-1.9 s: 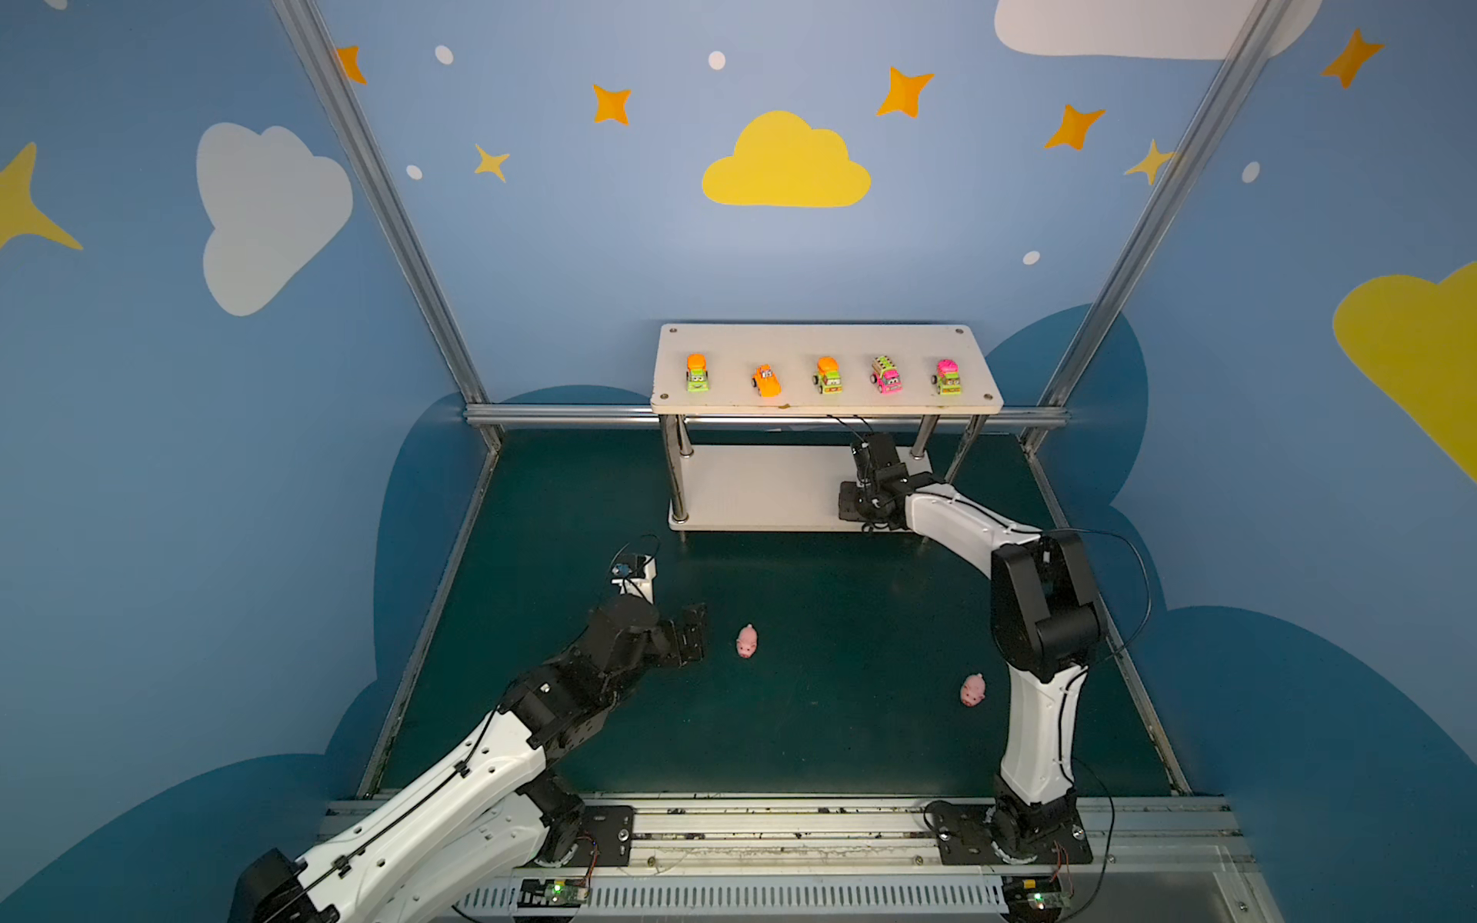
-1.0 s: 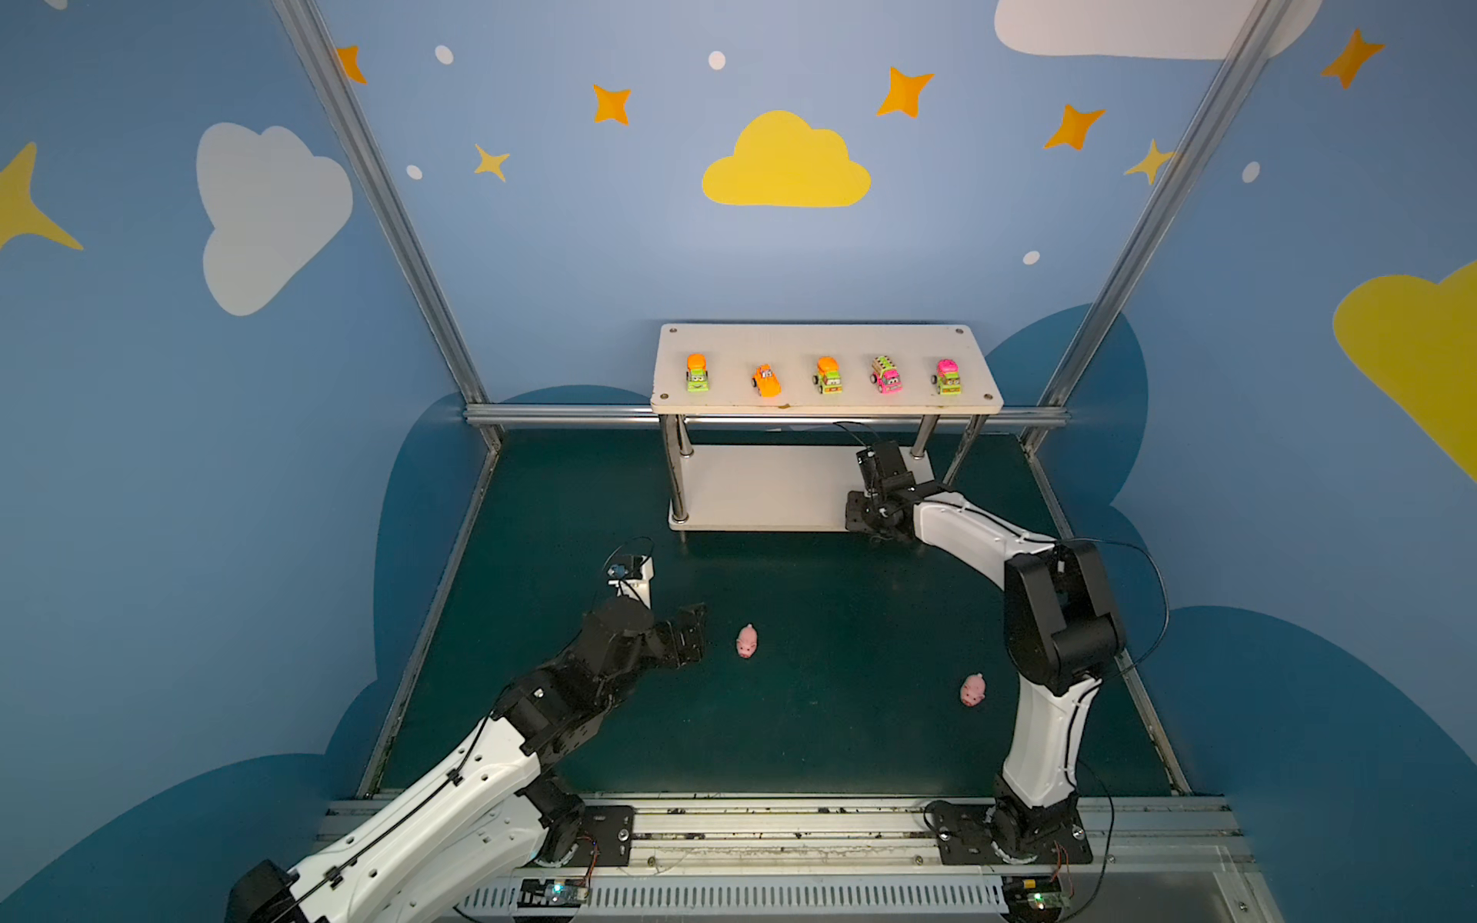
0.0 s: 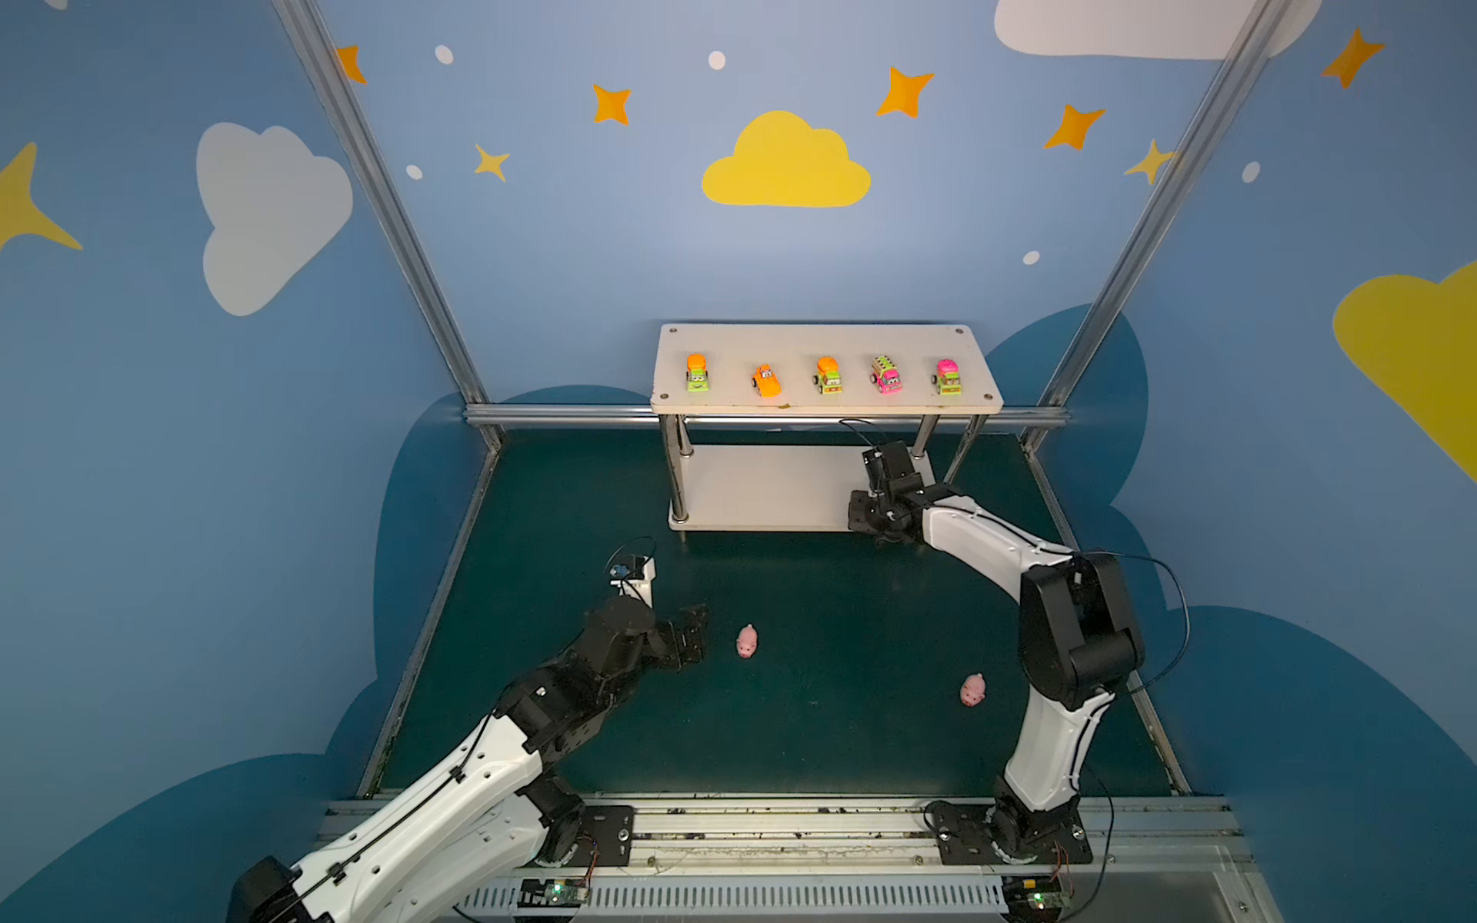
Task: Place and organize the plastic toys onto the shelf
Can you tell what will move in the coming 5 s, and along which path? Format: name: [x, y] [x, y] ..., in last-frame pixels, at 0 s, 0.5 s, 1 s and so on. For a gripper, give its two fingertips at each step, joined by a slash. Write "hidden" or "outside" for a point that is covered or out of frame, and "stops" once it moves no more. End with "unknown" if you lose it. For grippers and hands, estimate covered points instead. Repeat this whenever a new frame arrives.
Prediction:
left gripper: [690, 609]/[706, 623] [691, 609]/[707, 623] [692, 609]/[709, 623] [695, 611]/[711, 625] [729, 644]/[748, 660] [744, 650]/[761, 666] [752, 653]/[768, 669] [751, 653]/[768, 669] [745, 650]/[762, 666] [731, 648]/[749, 665] [718, 647]/[736, 663]
right gripper: [856, 505]/[872, 498] [852, 505]/[871, 498] [847, 505]/[870, 498] [870, 528]/[891, 519] [916, 658]/[942, 646] [934, 679]/[962, 666] [944, 694]/[975, 680] [947, 697]/[974, 684] [949, 695]/[967, 685] [937, 688]/[953, 679] [889, 667]/[905, 658]

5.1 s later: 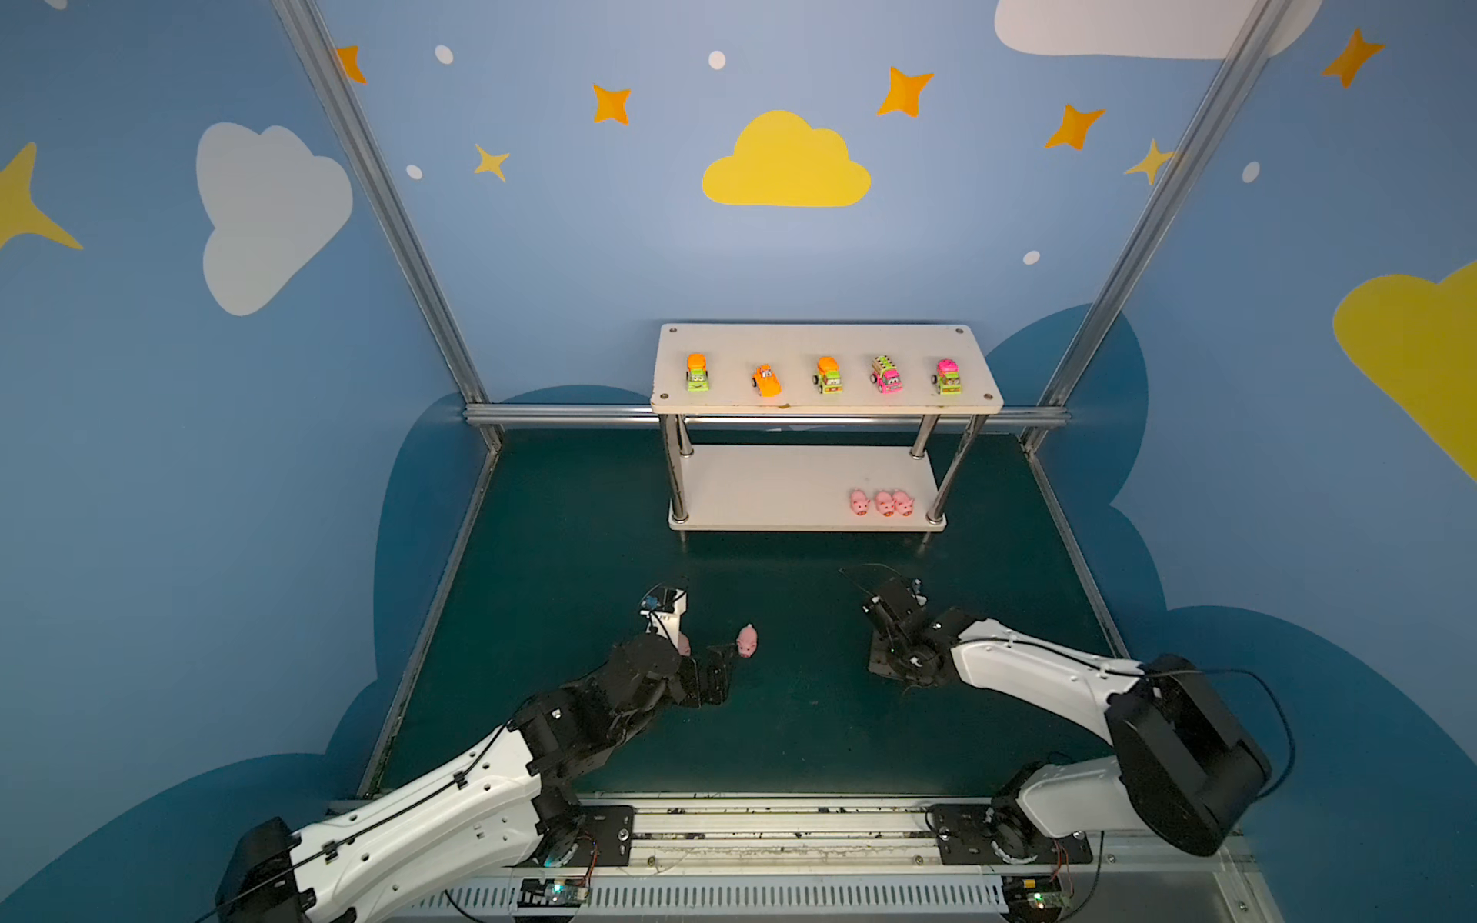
left gripper: [715, 646]/[734, 662] [697, 644]/[715, 658] [697, 644]/[715, 658] [702, 644]/[720, 658] [711, 637]/[729, 651] [709, 635]/[727, 648] [698, 633]/[717, 646] [687, 622]/[705, 636] [681, 614]/[699, 628] stops
right gripper: [877, 662]/[893, 653] [838, 639]/[854, 630] [838, 641]/[854, 632] [840, 651]/[856, 641] [842, 653]/[859, 644] [840, 651]/[856, 641] [822, 614]/[838, 605] [813, 541]/[829, 532] [819, 512]/[835, 503] stops

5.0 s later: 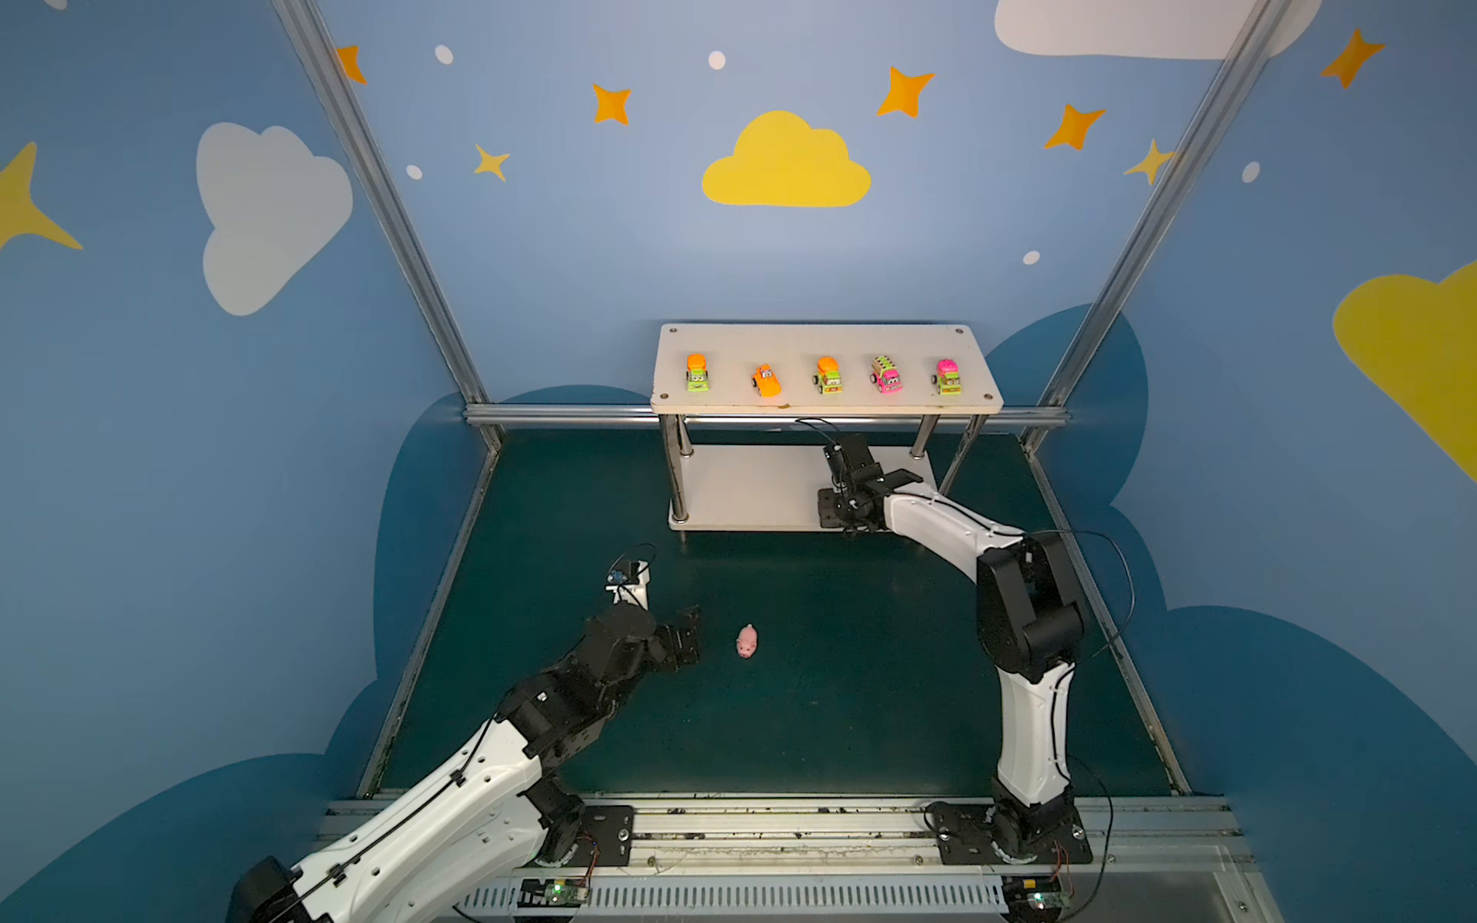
left gripper: [683, 609]/[702, 623] [676, 607]/[695, 623] [674, 613]/[693, 629] [674, 633]/[693, 649] [676, 659]/[694, 675] [672, 660]/[691, 676] [658, 666]/[676, 680] [653, 663]/[671, 677] [663, 642]/[682, 656] [673, 622]/[691, 636] [680, 608]/[697, 622]
right gripper: [826, 510]/[845, 501] [826, 505]/[849, 496] [822, 532]/[843, 521] [816, 596]/[836, 581] [788, 667]/[805, 649] [743, 670]/[763, 652] [728, 663]/[753, 647] [734, 649]/[751, 638] [760, 605]/[776, 595] [786, 558]/[802, 549] [808, 510]/[824, 503]

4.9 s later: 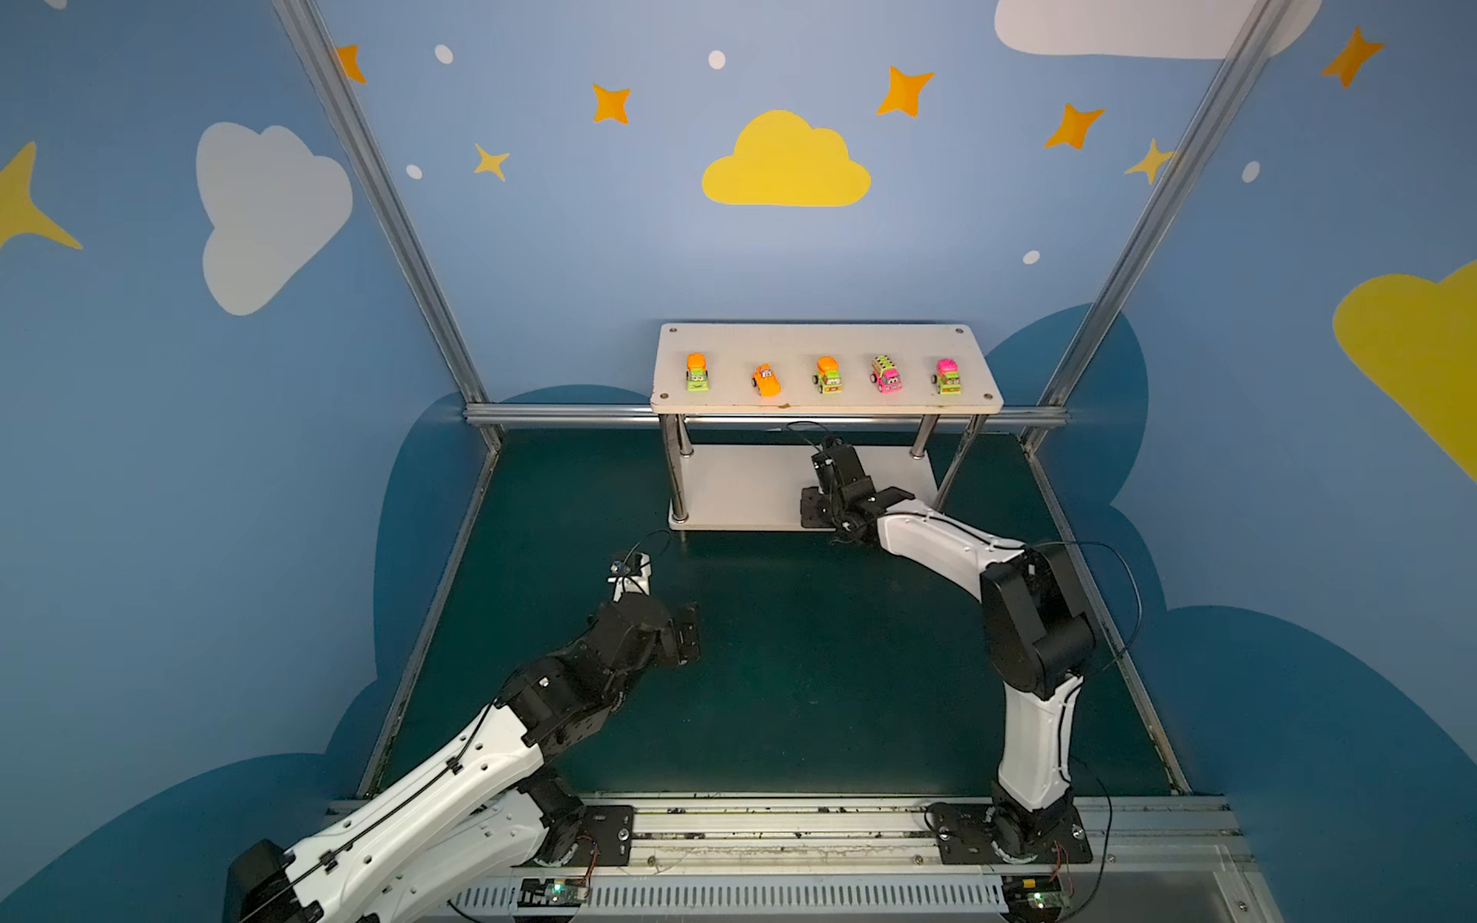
left gripper: [681, 609]/[697, 623] [679, 605]/[697, 619] [675, 599]/[693, 613] [666, 599]/[685, 613] [652, 618]/[671, 632] [636, 641]/[655, 654] [619, 665]/[640, 676] stops
right gripper: [808, 510]/[824, 503] [808, 510]/[824, 503] [806, 510]/[826, 503] [800, 504]/[823, 496] [773, 549]/[795, 537] [740, 607]/[761, 592] [708, 665]/[727, 647] [688, 674]/[708, 656] [670, 672]/[693, 653] stops

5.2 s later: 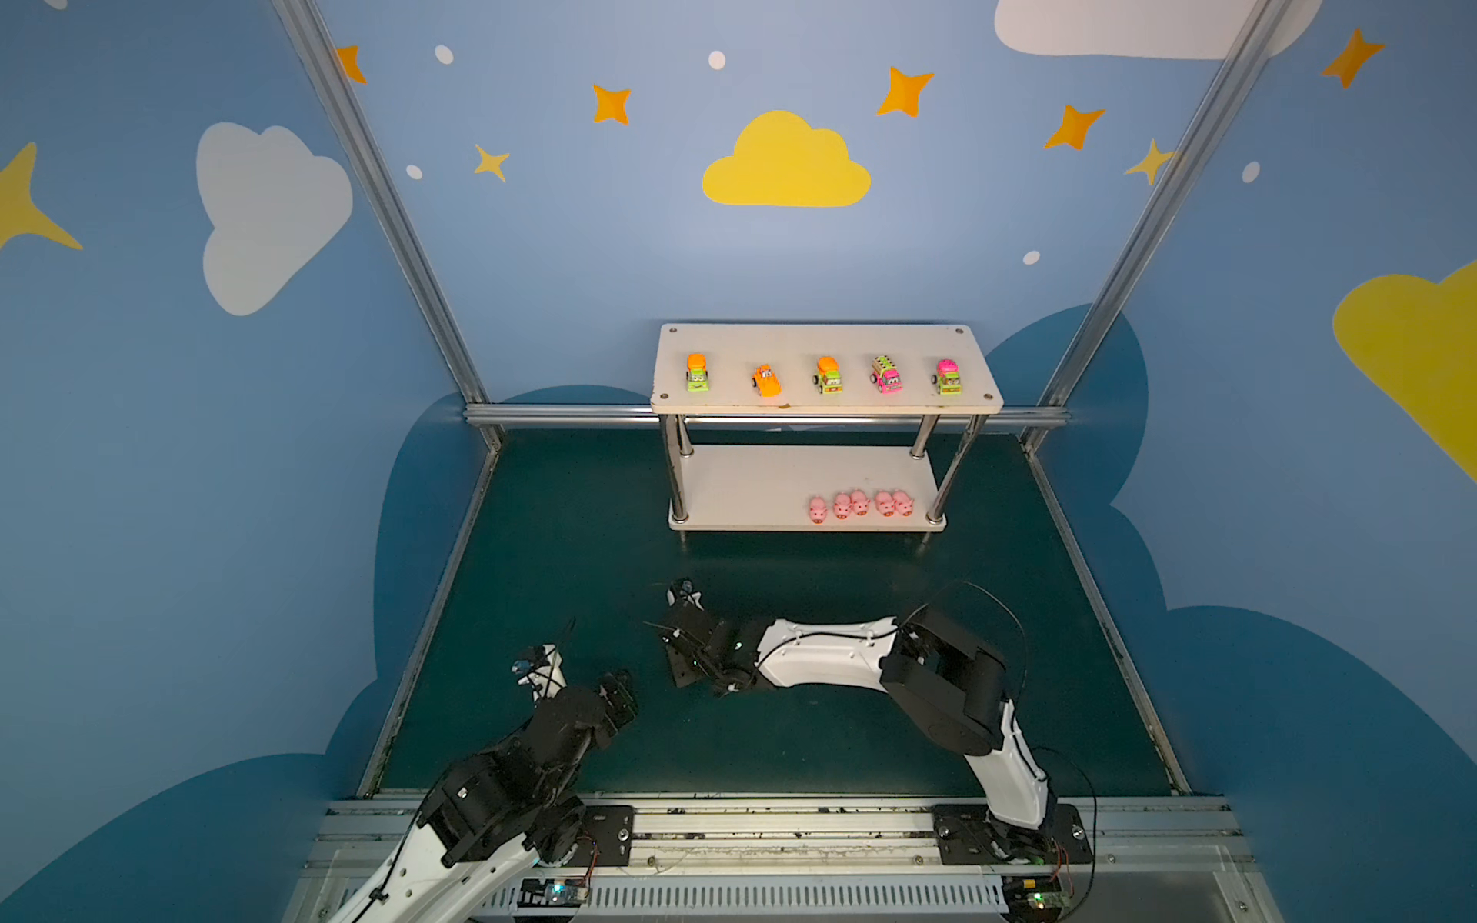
left gripper: [612, 671]/[632, 681] [612, 669]/[632, 679] [618, 656]/[639, 667] [625, 642]/[646, 654] [632, 626]/[652, 638] [635, 617]/[654, 628] [636, 614]/[655, 625] [632, 614]/[653, 625] [625, 616]/[646, 625] stops
right gripper: [672, 660]/[688, 648] [700, 643]/[716, 631] [736, 594]/[752, 584] [773, 543]/[789, 534] [782, 521]/[799, 512] [794, 515]/[810, 506] [798, 510]/[815, 503] [797, 509]/[815, 501] [793, 508]/[815, 497] [784, 505]/[807, 493] [780, 502]/[803, 491]

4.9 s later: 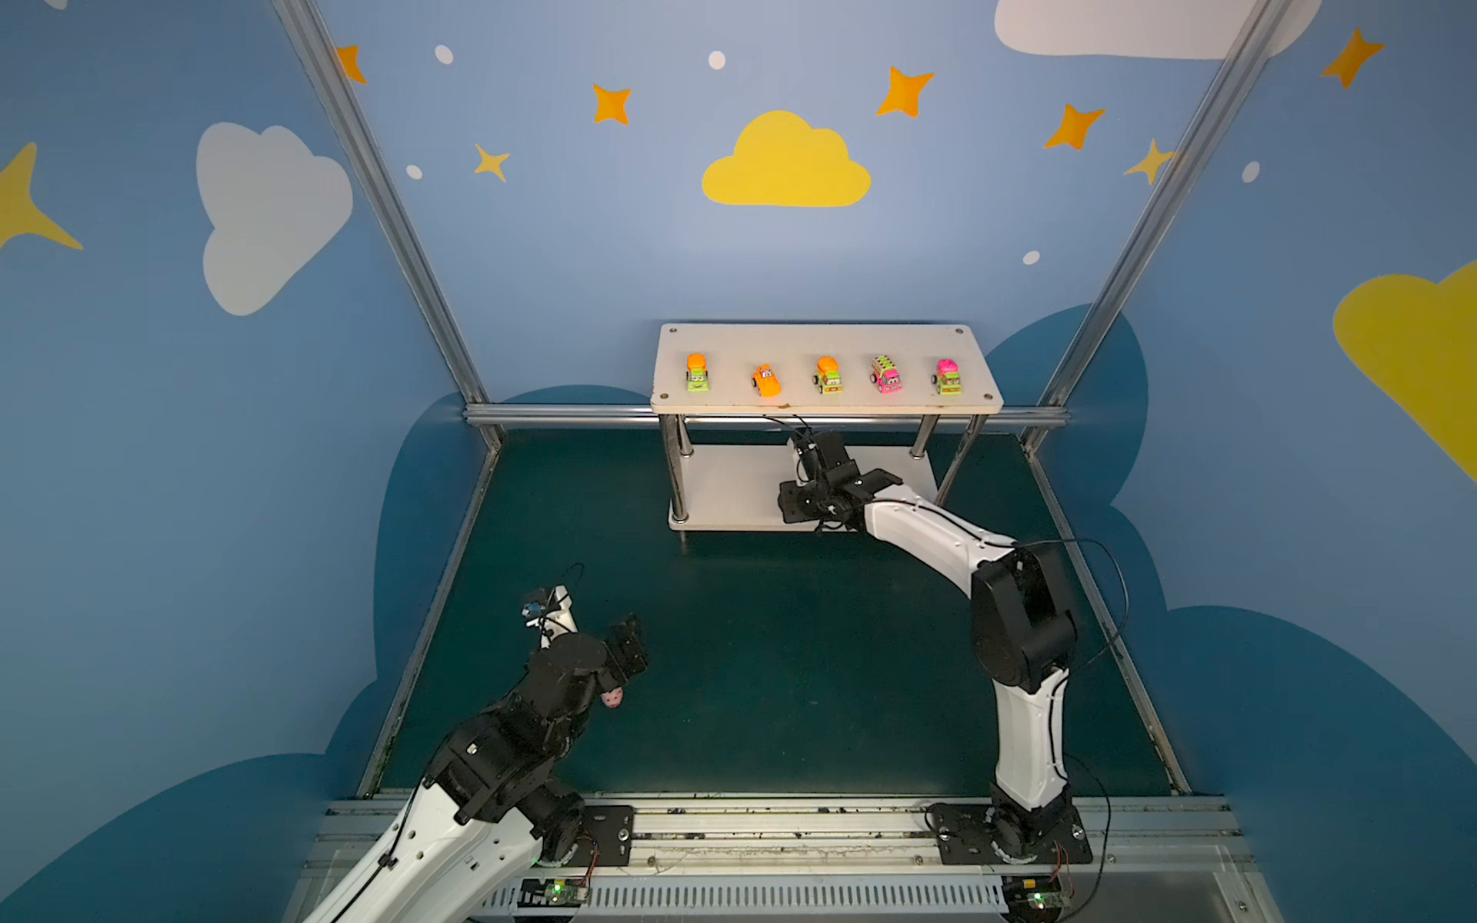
left gripper: [619, 616]/[639, 625] [616, 616]/[639, 625] [616, 616]/[639, 625] [616, 616]/[639, 625] [616, 617]/[639, 626] [616, 618]/[639, 627] [612, 641]/[639, 652] [609, 675]/[641, 689] [623, 682]/[655, 701] [637, 680]/[668, 701] [650, 671]/[677, 692]
right gripper: [782, 503]/[805, 491] [766, 496]/[787, 485] [759, 510]/[777, 499] [769, 512]/[786, 502] [774, 514]/[791, 505] [772, 519]/[788, 508] [774, 571]/[788, 555] [778, 647]/[790, 625] [784, 675]/[797, 654] [788, 685]/[801, 664] [797, 691]/[811, 670]

